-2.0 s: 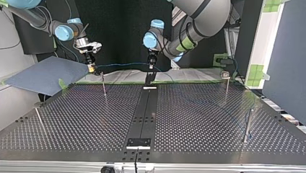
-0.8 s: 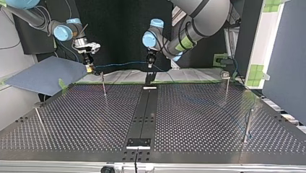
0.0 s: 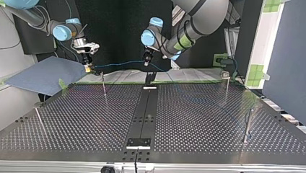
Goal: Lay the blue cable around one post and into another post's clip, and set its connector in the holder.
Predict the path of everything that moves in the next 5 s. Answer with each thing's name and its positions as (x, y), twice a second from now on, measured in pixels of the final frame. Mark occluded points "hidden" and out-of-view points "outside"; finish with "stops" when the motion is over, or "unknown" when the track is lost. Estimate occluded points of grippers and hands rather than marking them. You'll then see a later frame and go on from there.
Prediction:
blue cable with connector: (186, 97) (186, 97) (183, 95) (179, 94) (175, 94) (173, 93) (171, 93) (172, 95) (172, 96) (172, 98) (172, 99)
robot's left gripper: (146, 65) (146, 65) (140, 64) (131, 64) (123, 66) (117, 63) (114, 64) (114, 67) (116, 68) (118, 70) (119, 74)
robot's right gripper: (89, 69) (89, 69) (85, 69) (78, 69) (71, 70) (66, 69) (65, 70) (67, 71) stops

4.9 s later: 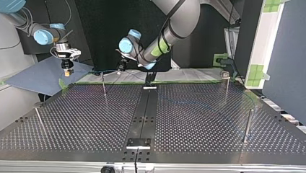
robot's left gripper: (118, 74) (119, 71) (120, 74) (121, 75) (121, 78) (121, 81) (122, 82) (122, 80) (119, 73) (119, 67) (117, 66)

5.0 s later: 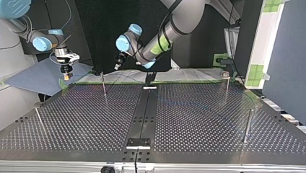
robot's left gripper: (117, 66) (117, 67) (117, 67) (116, 68) (121, 75) (126, 81) (129, 79) (133, 75) (141, 74) (148, 68) (154, 58)

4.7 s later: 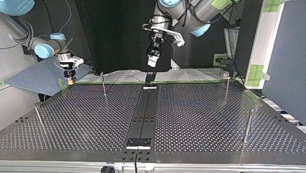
blue cable with connector: (172, 103) (172, 103) (172, 103) (172, 103) (171, 103) (170, 103) (167, 102) (163, 101) (160, 100) (157, 98) (155, 95)
robot's left gripper: (151, 64) (157, 54) (164, 44) (172, 34) (176, 31) stops
robot's right gripper: (72, 81) (72, 81) (73, 81) (71, 83) (72, 87) (75, 89) (69, 92) (62, 93) (53, 92) (40, 94) (33, 94)

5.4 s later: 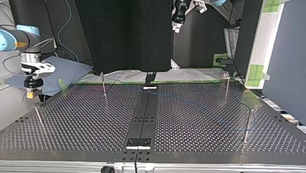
robot's right gripper: (35, 94) (34, 97) (37, 99) (38, 100) (40, 101) (40, 102) (38, 102) (38, 103) (40, 101) stops

